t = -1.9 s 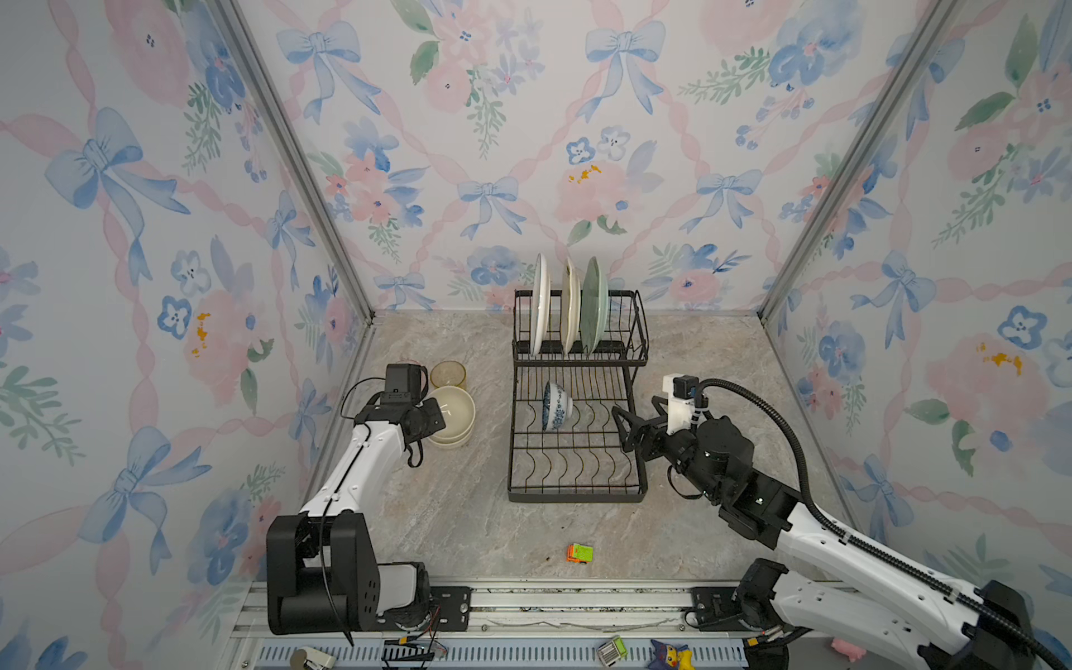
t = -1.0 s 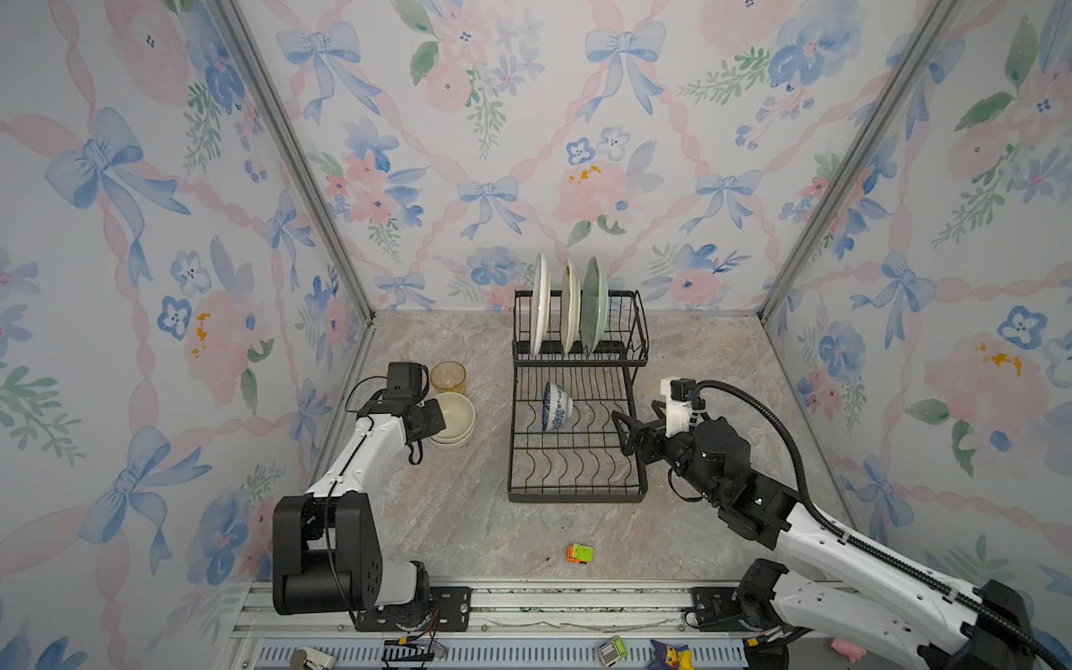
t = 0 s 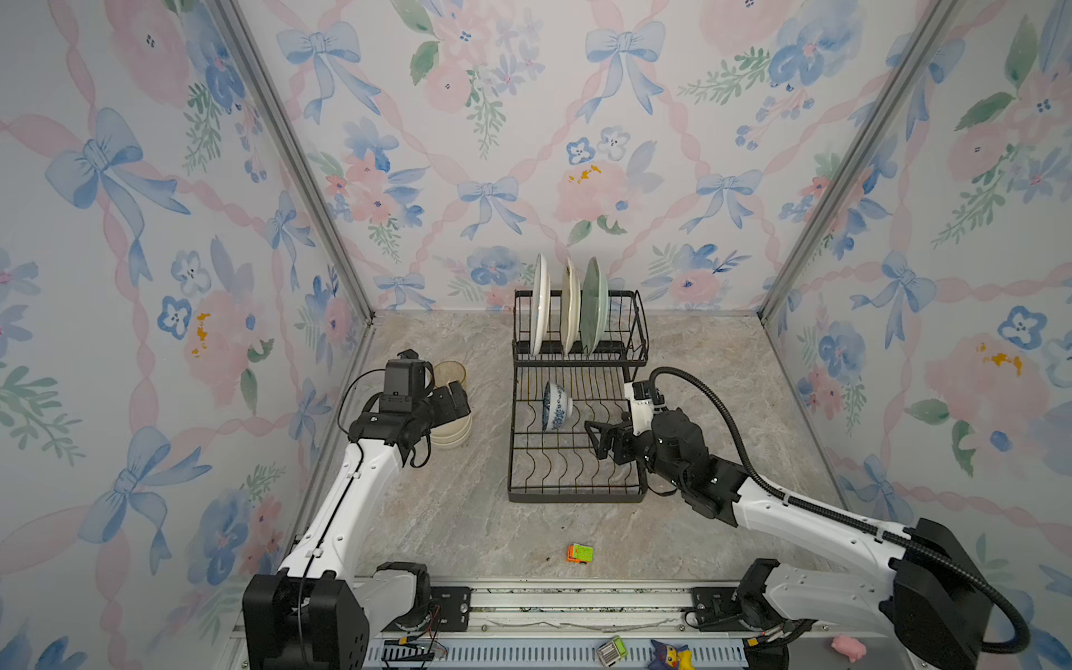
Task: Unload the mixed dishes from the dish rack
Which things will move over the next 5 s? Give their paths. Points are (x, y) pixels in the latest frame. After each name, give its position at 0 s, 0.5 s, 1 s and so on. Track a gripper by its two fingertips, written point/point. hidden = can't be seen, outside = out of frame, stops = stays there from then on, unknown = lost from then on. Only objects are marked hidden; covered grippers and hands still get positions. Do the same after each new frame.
robot's left gripper: (424, 411)/(465, 396) (441, 421)/(481, 408) (452, 425)/(490, 413) stops
robot's right gripper: (585, 424)/(621, 415) (558, 424)/(591, 419) (549, 426)/(581, 421) (546, 424)/(576, 420) (544, 423)/(572, 418) (542, 421)/(569, 417) (542, 418)/(569, 414) (540, 416)/(570, 411) (541, 417)/(571, 412) (542, 418)/(571, 413) (546, 424)/(577, 418)

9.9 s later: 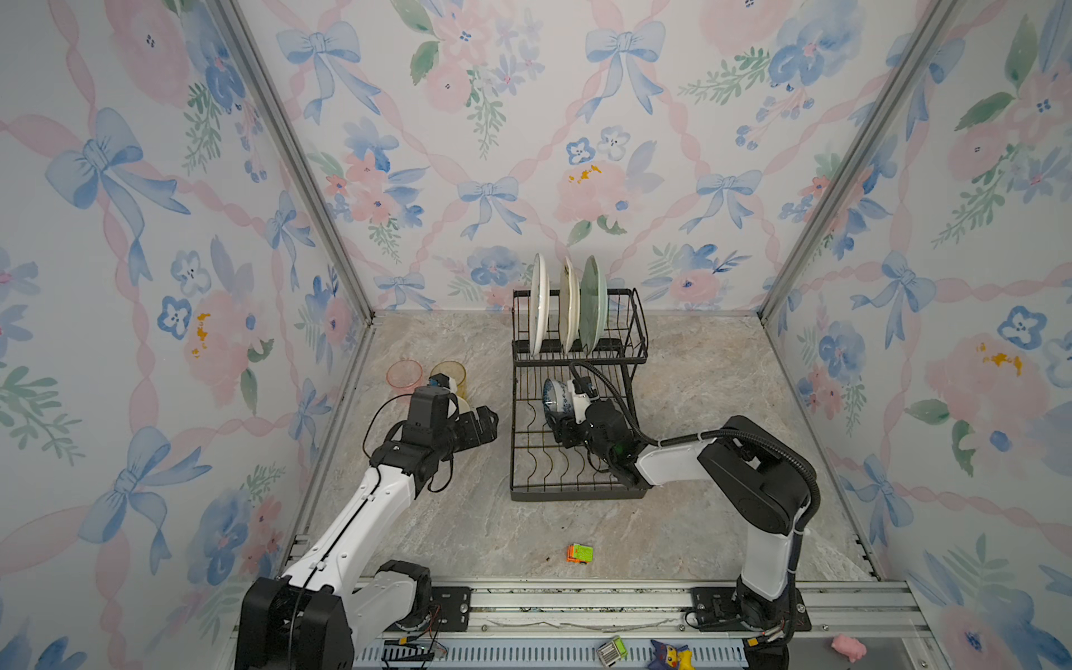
robot's left gripper: (459, 430)/(496, 418) (459, 431)/(497, 419) (459, 431)/(497, 420) (459, 431)/(497, 420) (459, 429)/(496, 418) (472, 423)/(508, 415) (502, 422)/(531, 418) (529, 429)/(553, 428) (540, 434)/(563, 433) (543, 432)/(566, 431) (547, 427)/(569, 427)

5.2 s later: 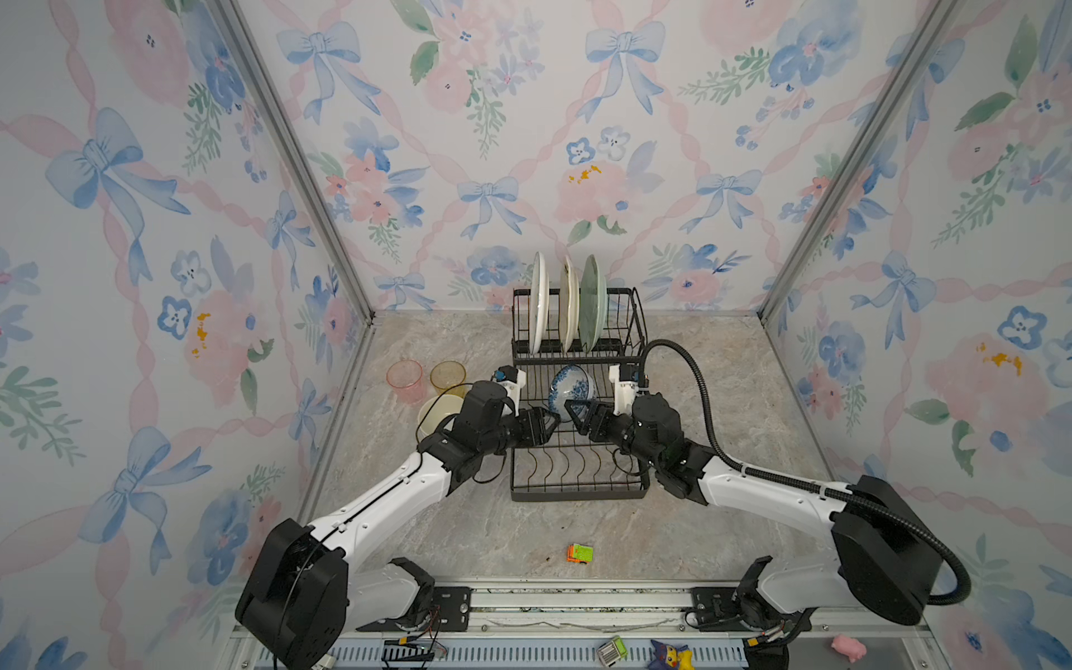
blue and white patterned bowl: (571, 394) (569, 395) (567, 398) (564, 403) (562, 408) (541, 412) (491, 410) (458, 415) (445, 416) stops
robot's left gripper: (537, 421)/(559, 419) (532, 414)/(554, 411) (533, 414)/(553, 411) (540, 412)/(548, 411) (542, 407)/(544, 407) (530, 415)/(532, 415) (469, 419)/(470, 418) (428, 428)/(430, 427) (417, 432)/(432, 424) (409, 424)/(448, 404) (446, 405)/(483, 392)
robot's right gripper: (566, 403)/(585, 405) (567, 405)/(585, 407) (560, 413)/(578, 413) (558, 415)/(576, 415) (555, 418)/(574, 419) (548, 420)/(576, 418) (561, 410)/(594, 404) (577, 402)/(611, 395) stops

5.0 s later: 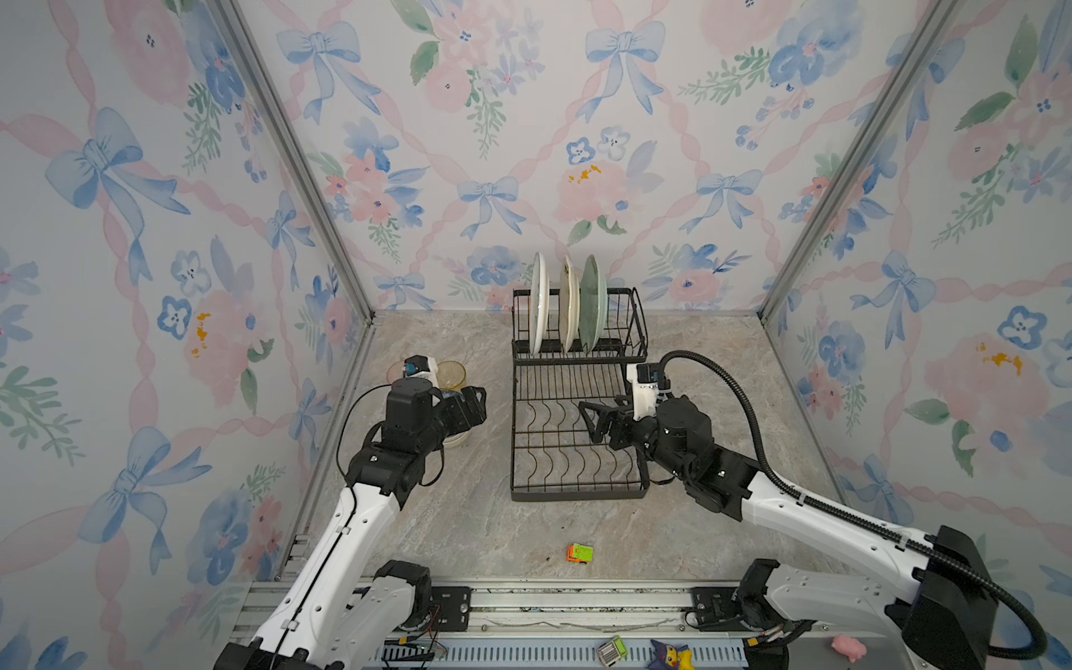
robot's left gripper: (446, 405)/(483, 392) (493, 376)/(525, 374) (507, 348)/(535, 348) (513, 338)/(539, 338) (528, 329)/(548, 329) (535, 324)/(548, 325) (539, 318)/(547, 319) stops
robot's right gripper: (581, 404)/(616, 398) (587, 402)/(620, 396) (593, 403)/(626, 396) (595, 406)/(629, 400) (603, 407)/(637, 401) (605, 409)/(640, 404) (607, 409)/(642, 404) stops

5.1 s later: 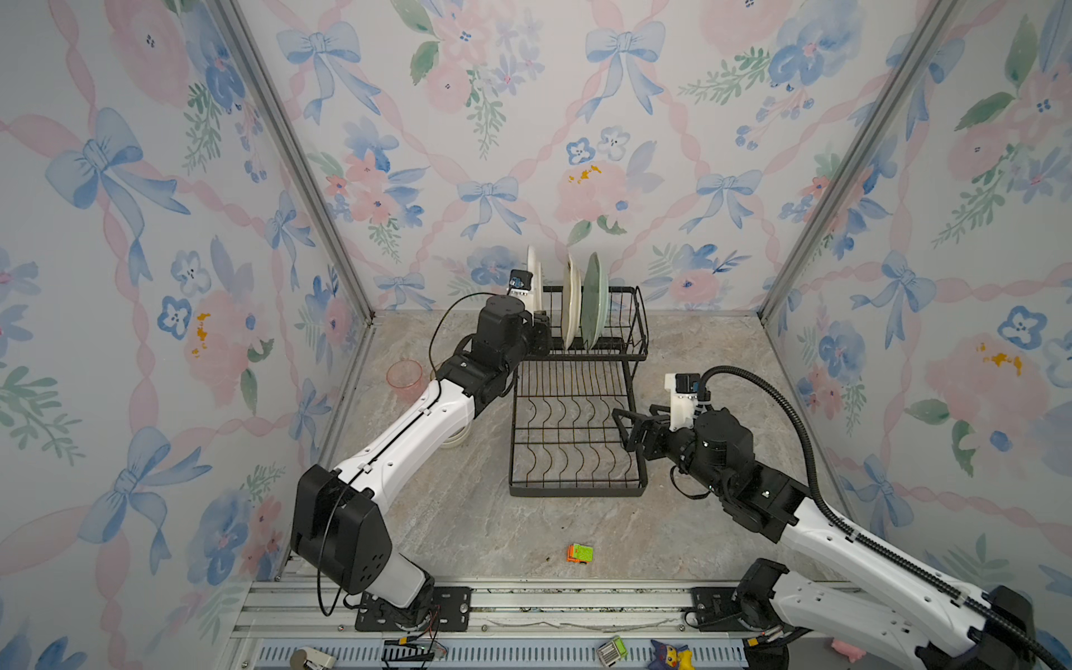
white plate: (534, 296) (534, 295) (533, 289) (521, 285) (490, 300) (472, 330) (473, 361) (499, 382) (526, 404) (533, 412) (538, 422)
black wire dish rack: (578, 392) (578, 392) (578, 392) (578, 392) (578, 392) (578, 392) (580, 392) (588, 394) (596, 395) stops
robot's left gripper: (540, 313)/(545, 314) (540, 312)/(544, 313) (538, 309)/(542, 310) (527, 307)/(532, 308) (505, 328)/(510, 329) (470, 350)/(475, 350) (481, 389)/(486, 390) (508, 419)/(513, 421) (524, 433)/(528, 435) (527, 439)/(531, 441) (529, 451)/(533, 454)
robot's right gripper: (615, 411)/(650, 407) (615, 412)/(650, 409) (614, 412)/(650, 409) (613, 413)/(649, 409) (611, 412)/(646, 408) (608, 411)/(644, 407) (595, 411)/(629, 408) (594, 414)/(627, 416) stops

